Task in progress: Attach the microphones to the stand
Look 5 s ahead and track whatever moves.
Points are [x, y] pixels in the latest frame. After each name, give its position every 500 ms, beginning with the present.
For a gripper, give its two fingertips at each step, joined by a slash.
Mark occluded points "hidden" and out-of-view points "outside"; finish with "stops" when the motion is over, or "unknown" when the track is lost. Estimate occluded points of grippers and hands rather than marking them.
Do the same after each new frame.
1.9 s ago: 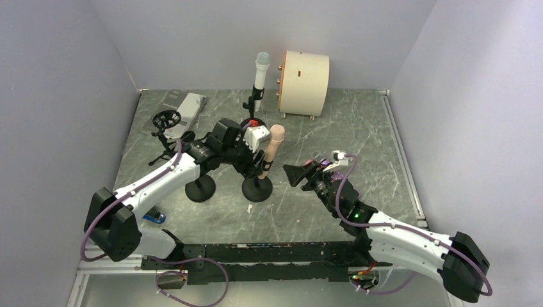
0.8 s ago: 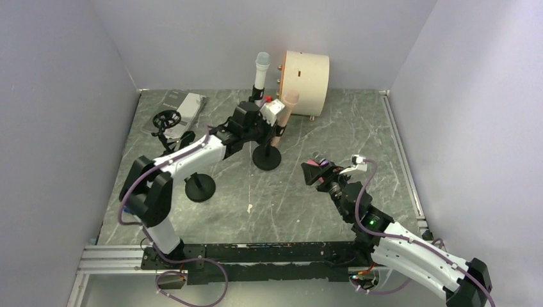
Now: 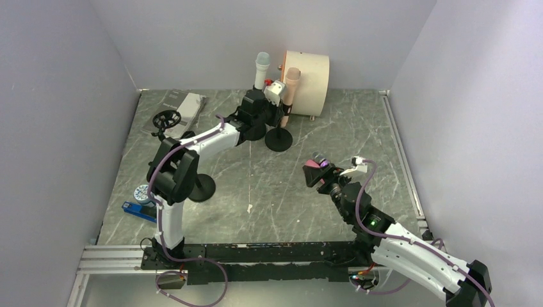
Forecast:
black round-base microphone stand: [196, 175] [196, 175] [196, 175] [196, 175] [196, 175] [196, 174] [231, 172] [252, 172] stops
robot's left gripper: [280, 112]/[283, 113] [273, 108]/[286, 116] [240, 102]/[259, 109] [188, 112]/[212, 117] [169, 123]/[195, 126] [172, 125]/[198, 129] [199, 131]/[222, 138] [230, 169]/[245, 175] [249, 182]/[258, 188] [252, 188]/[257, 191] [254, 188]/[256, 189]
robot's right gripper: [305, 165]/[321, 169] [302, 167]/[318, 170] [271, 166]/[288, 162] [203, 160]/[218, 149] [182, 165]/[191, 154] [184, 159]/[185, 157] [221, 158]/[222, 157] [251, 152]/[252, 152] [256, 153]/[258, 153] [257, 152]/[258, 152] [248, 159]/[259, 160]

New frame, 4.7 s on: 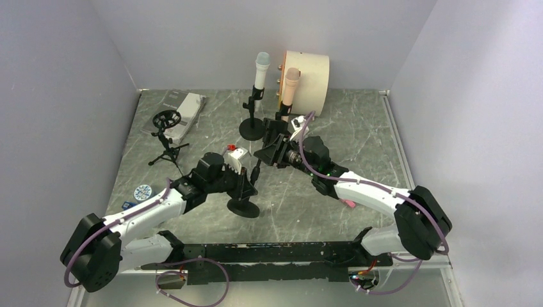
black round-base microphone stand: [255, 173] [256, 170] [260, 169] [264, 164] [266, 162] [269, 164] [270, 161] [269, 159] [269, 161] stops
robot's left gripper: [255, 190]/[256, 191] [255, 184]/[257, 185] [260, 188]/[261, 189] [263, 182]/[264, 184] [263, 178]/[264, 179] [269, 183]/[269, 185] [269, 177]/[270, 179] [268, 174]/[270, 177] [268, 174]/[272, 180] [271, 179]/[272, 180] [273, 183]/[273, 185]
robot's right gripper: [255, 153]/[262, 153] [250, 161]/[255, 162] [258, 165]/[260, 163] [256, 160]/[263, 156] [259, 156]/[261, 155] [266, 164]/[267, 160] [261, 155]/[268, 150] [261, 155]/[265, 154] [261, 158]/[265, 156] [262, 158]/[265, 156] [266, 165]/[266, 161]

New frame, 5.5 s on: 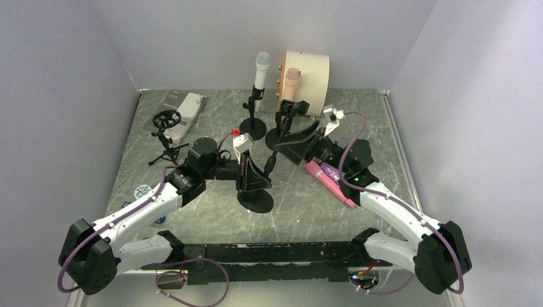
black round-base microphone stand: [270, 164] [269, 162] [269, 163] [267, 163] [263, 171] stops
robot's left gripper: [271, 182]/[271, 184] [270, 179]/[271, 181] [270, 180]/[271, 182] [269, 180]/[270, 181] [264, 185]/[265, 187] [263, 187]/[264, 188] [263, 184]/[264, 186] [263, 181]/[265, 183] [243, 157]/[255, 166] [220, 153]/[239, 160] [226, 146]/[245, 154]
robot's right gripper: [275, 145]/[279, 137] [278, 127]/[287, 124] [276, 122]/[284, 116] [277, 119]/[279, 118] [266, 133]/[269, 132] [266, 137]/[269, 135] [265, 139]/[268, 138] [262, 142]/[266, 141] [259, 141]/[263, 139] [248, 139]/[254, 135] [258, 149]/[272, 142]

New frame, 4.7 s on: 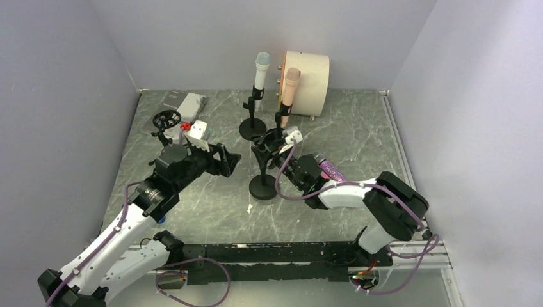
pink microphone: [329, 183] hidden [329, 183] [329, 183] [328, 184] [325, 188] [322, 188] [317, 180] [309, 150] [301, 125] [300, 129]
robot's left gripper: [220, 147]/[240, 155] [229, 142]/[248, 151] [223, 141]/[243, 150] [215, 143]/[236, 151] [215, 146]/[236, 154] [216, 146]/[236, 155] [216, 146]/[236, 155] [216, 143]/[236, 152] [246, 127]/[260, 140] [289, 140]/[293, 156] [293, 150]/[293, 157]
robot's right gripper: [252, 146]/[264, 139] [261, 159]/[276, 150] [282, 168]/[297, 161] [311, 159]/[327, 159] [312, 173]/[324, 171] [308, 179]/[321, 176] [304, 181]/[314, 178] [302, 161]/[313, 159] [310, 121]/[320, 119] [297, 113]/[302, 108] [293, 119]/[297, 112]

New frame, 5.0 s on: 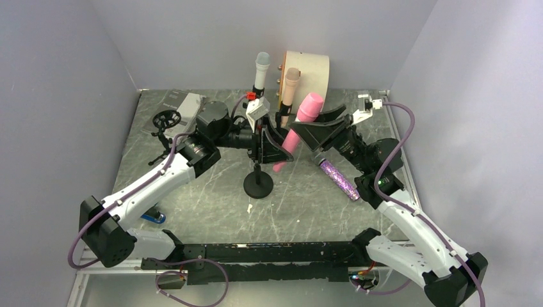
pink microphone: [300, 130] [300, 128] [317, 126] [319, 132] [315, 134] [315, 134] [306, 132] [278, 137] [271, 134] stops
robot's left gripper: [293, 151]/[293, 157] [294, 151]/[294, 157] [278, 124]/[281, 145] [263, 137]/[262, 157] [260, 144]/[258, 162] [257, 150]/[257, 154] stops
robot's right gripper: [292, 121]/[296, 113] [290, 123]/[292, 120] [309, 119]/[315, 117] [312, 125]/[319, 124] [307, 127]/[314, 125] [308, 127]/[315, 125] [300, 127]/[307, 124] [268, 135]/[274, 130] [261, 132]/[267, 126] stops

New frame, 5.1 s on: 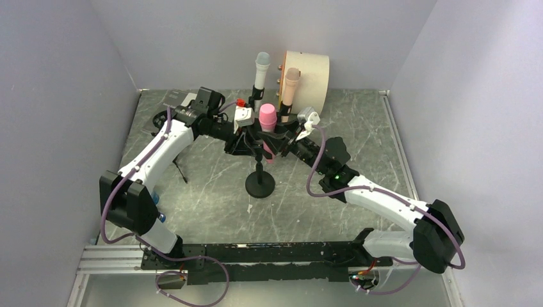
black round-base microphone stand: [260, 173] [260, 173] [260, 173] [259, 175] [259, 175] [259, 175] [259, 175] [258, 175] [245, 165] [224, 150] [212, 140]
pink microphone: [268, 131] [269, 137] [270, 139] [270, 143] [270, 144] [270, 144] [270, 144] [268, 143] [253, 133] [227, 117] [212, 105]
robot's left gripper: [257, 148]/[257, 154] [257, 147]/[257, 154] [258, 147]/[257, 154] [255, 138]/[256, 157] [235, 139]/[248, 155] [209, 150]/[228, 156] [202, 151]/[222, 155] [199, 151]/[220, 155] [197, 152]/[218, 155] [172, 155]/[196, 153] [170, 157]/[194, 151]
robot's right gripper: [258, 131]/[264, 125] [260, 137]/[266, 131] [260, 138]/[266, 132] [257, 142]/[269, 130] [268, 133]/[284, 122] [288, 154]/[304, 153] [278, 176]/[292, 183] [263, 184]/[272, 192] [252, 177]/[260, 184] [231, 164]/[236, 169] [222, 148]/[227, 152]

